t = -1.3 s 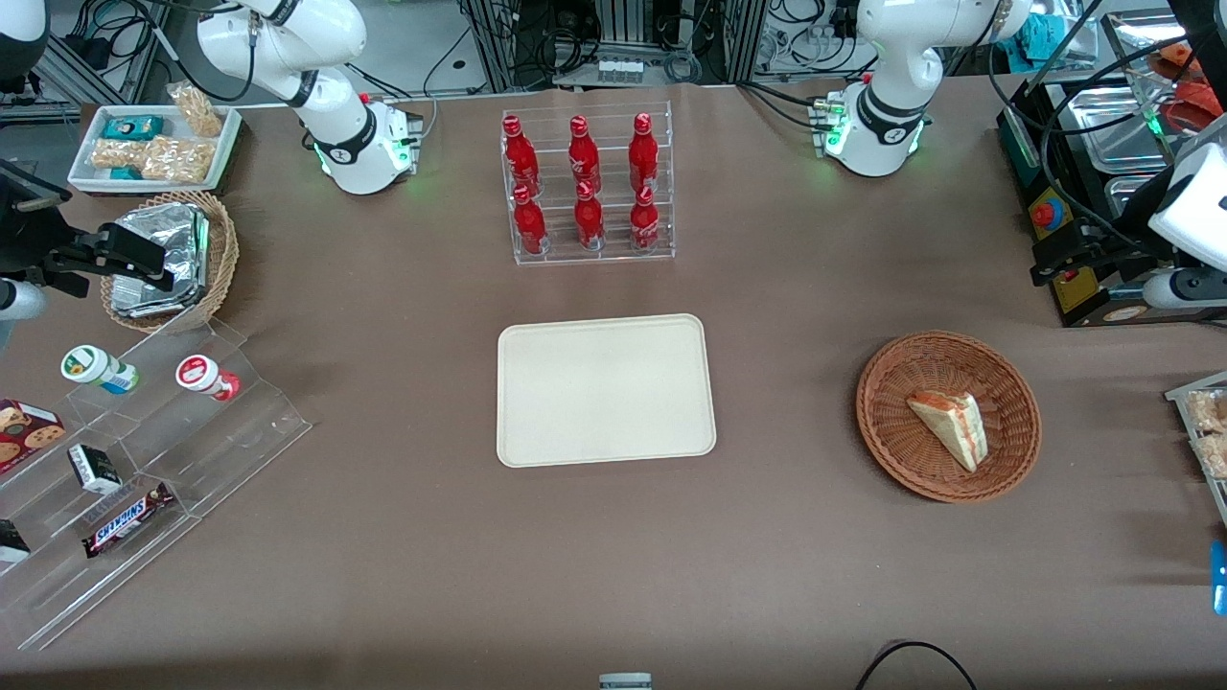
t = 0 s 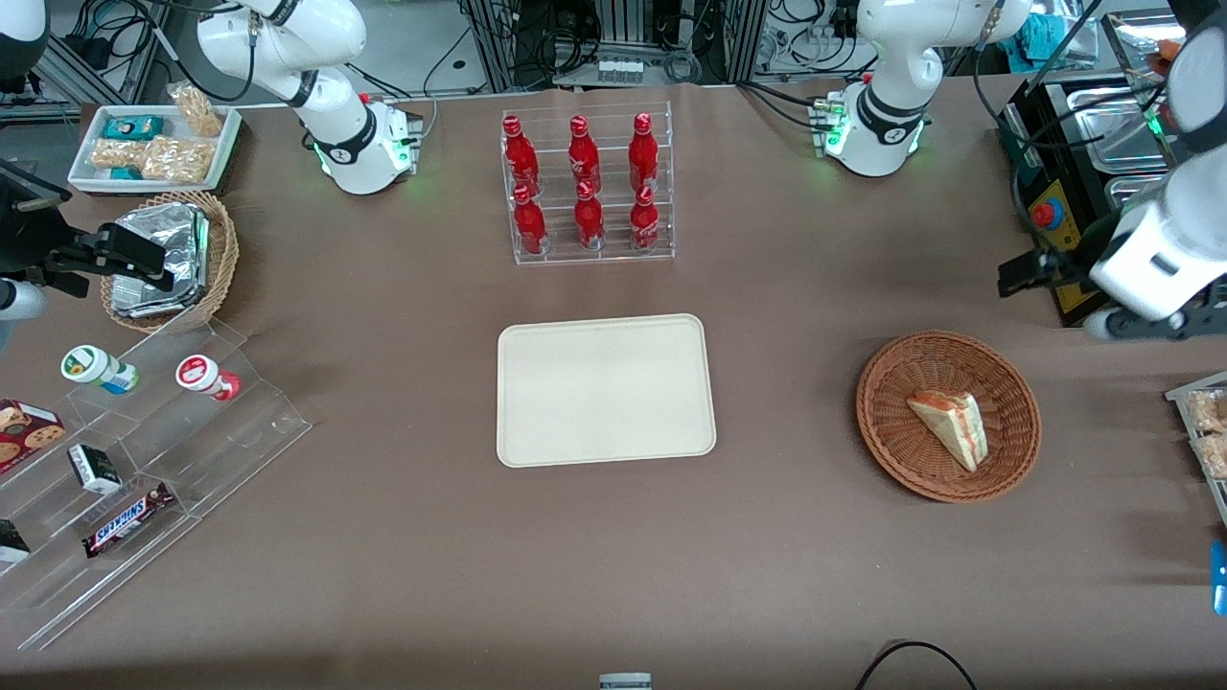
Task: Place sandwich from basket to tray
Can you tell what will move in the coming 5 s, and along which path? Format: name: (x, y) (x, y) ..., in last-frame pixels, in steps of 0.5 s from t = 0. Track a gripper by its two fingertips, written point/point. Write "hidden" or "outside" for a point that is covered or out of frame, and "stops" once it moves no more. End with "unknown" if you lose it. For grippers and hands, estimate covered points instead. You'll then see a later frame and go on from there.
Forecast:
triangular sandwich: (951, 426) (951, 426) (951, 426) (951, 426) (948, 424) (905, 410) (772, 407) (664, 402) (616, 392) (604, 389) (604, 389)
right gripper: (1093, 318)/(1131, 318) (1045, 356)/(1077, 348) (998, 394)/(1023, 378) (953, 429)/(972, 406) (946, 426)/(962, 407) (904, 416)/(919, 395) (764, 411)/(786, 402) (650, 405)/(677, 403) (603, 392)/(631, 390) (620, 390)/(651, 387) (659, 392)/(695, 387)

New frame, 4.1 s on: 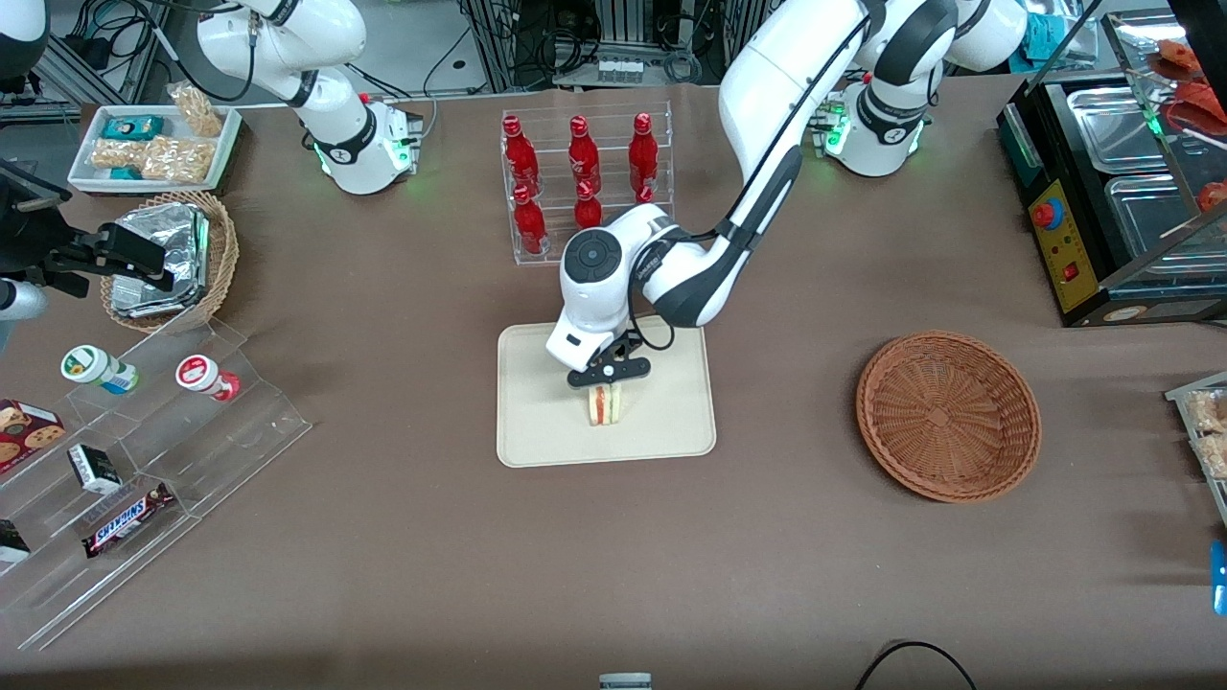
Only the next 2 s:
right gripper: (591, 389)/(619, 387) (630, 391)/(663, 387) (669, 392)/(706, 387) (772, 397)/(813, 390) (897, 370)/(940, 365)

